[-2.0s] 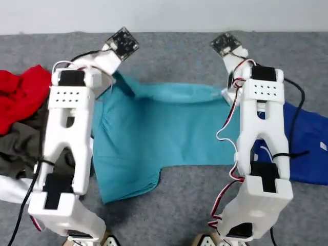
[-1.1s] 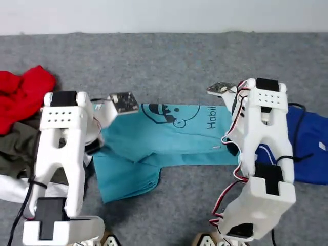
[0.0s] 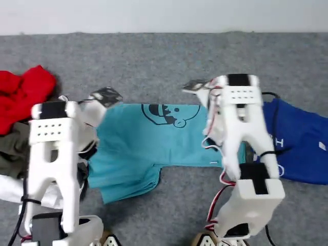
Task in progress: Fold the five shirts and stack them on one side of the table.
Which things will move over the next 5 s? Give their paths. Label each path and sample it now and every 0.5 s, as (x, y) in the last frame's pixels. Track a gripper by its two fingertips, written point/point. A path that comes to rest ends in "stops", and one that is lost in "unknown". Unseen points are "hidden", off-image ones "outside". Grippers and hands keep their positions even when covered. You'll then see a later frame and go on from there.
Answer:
left gripper: (86, 179)/(74, 176) (61, 175)/(52, 178) (60, 175)/(50, 179) (57, 175)/(49, 179) (37, 186)/(29, 191) (33, 190)/(26, 195) (34, 193)/(26, 198) (34, 194)/(26, 199) (34, 194)/(26, 199) (37, 190)/(29, 195) (40, 186)/(32, 191)
right gripper: (217, 147)/(230, 141) (210, 150)/(223, 144) (222, 130)/(232, 125) (225, 125)/(235, 119) (189, 140)/(199, 133) (162, 158)/(169, 149) (137, 178)/(140, 166) (136, 178)/(138, 167) (142, 176)/(144, 167) (146, 177)/(148, 166) (143, 178)/(146, 168)

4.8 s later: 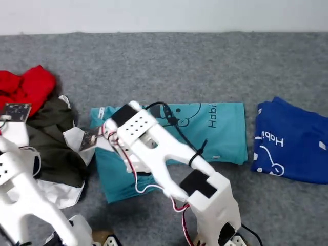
teal printed shirt: (162, 141) (162, 141) (162, 141) (162, 140) (164, 137) (165, 136) stops
left gripper: (41, 184)/(33, 190) (38, 188)/(31, 193) (36, 191)/(28, 196) (34, 194)/(26, 199) (36, 195)/(28, 200) stops
right gripper: (145, 175)/(149, 165) (139, 182)/(142, 174) (133, 189)/(135, 184) (128, 190)/(130, 187) (127, 167)/(129, 163) (129, 153)/(132, 150) (132, 142)/(135, 139) (133, 137)/(135, 134) (132, 135)/(135, 132) (130, 131)/(134, 128) (126, 122)/(133, 116)

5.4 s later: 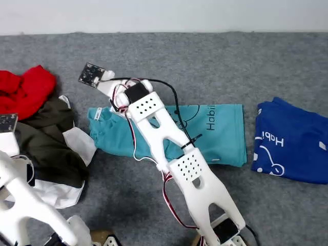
teal printed shirt: (167, 134) (167, 134) (167, 134) (167, 134) (167, 134) (167, 134) (167, 135) (168, 136) (195, 135) (187, 137) (169, 135)
left gripper: (36, 195)/(29, 200) (36, 195)/(29, 200) (36, 195)/(29, 200) (36, 195)/(29, 200) (40, 194)/(32, 199) (44, 193)/(36, 198) stops
right gripper: (128, 119)/(136, 112) (110, 146)/(116, 139) (111, 134)/(117, 126) (150, 110)/(159, 104) (183, 118)/(194, 114) (211, 134)/(225, 131) (224, 142)/(234, 140) (225, 142)/(230, 141) (261, 128)/(265, 127) (229, 126)/(233, 124) (181, 130)/(185, 127)

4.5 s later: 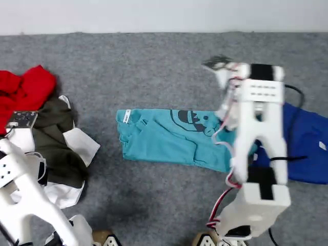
teal printed shirt: (187, 137) (169, 135) (154, 132) (155, 133) (156, 132) (155, 134) (154, 135) (153, 135) (153, 135) (153, 135) (161, 133)
right gripper: (229, 126)/(233, 124) (181, 130)/(185, 127) (140, 132)/(143, 129) (136, 122)/(140, 119) (151, 126)/(155, 123) (129, 146)/(132, 142) (131, 137)/(137, 132) (125, 141)/(130, 135) (146, 144)/(154, 135) (176, 145)/(186, 134) (187, 133)/(194, 125)

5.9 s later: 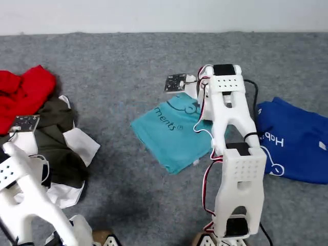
teal printed shirt: (177, 130) (174, 126) (173, 125) (174, 124) (175, 121) (183, 123) (223, 124) (272, 124) (286, 132) (289, 136) (290, 136)
right gripper: (208, 113)/(208, 107) (202, 107)/(208, 99) (193, 111)/(207, 106) (189, 116)/(202, 114) (190, 119)/(197, 118) (197, 119)/(201, 118) (232, 113)/(236, 113) (279, 116)/(283, 117) (294, 129)/(299, 131) (293, 133)/(302, 137) (279, 147)/(291, 152)

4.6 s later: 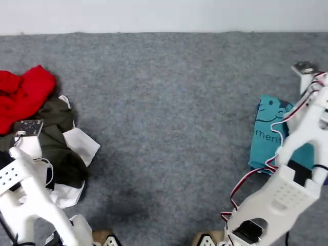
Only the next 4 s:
dark olive shirt: (41, 145) (41, 145) (41, 145) (41, 145) (55, 144) (88, 140) (122, 137) (136, 148) (139, 154)
left gripper: (53, 198)/(45, 203) (46, 190)/(39, 195) (53, 181)/(41, 186) (69, 172)/(52, 177) (85, 162)/(69, 167) (110, 149)/(99, 150) (134, 135)/(129, 133) (132, 123)/(112, 124) (100, 152)/(77, 155)
right gripper: (293, 134)/(303, 138) (275, 151)/(287, 155) (261, 170)/(275, 175) (256, 184)/(269, 189) (253, 189)/(266, 194) stops

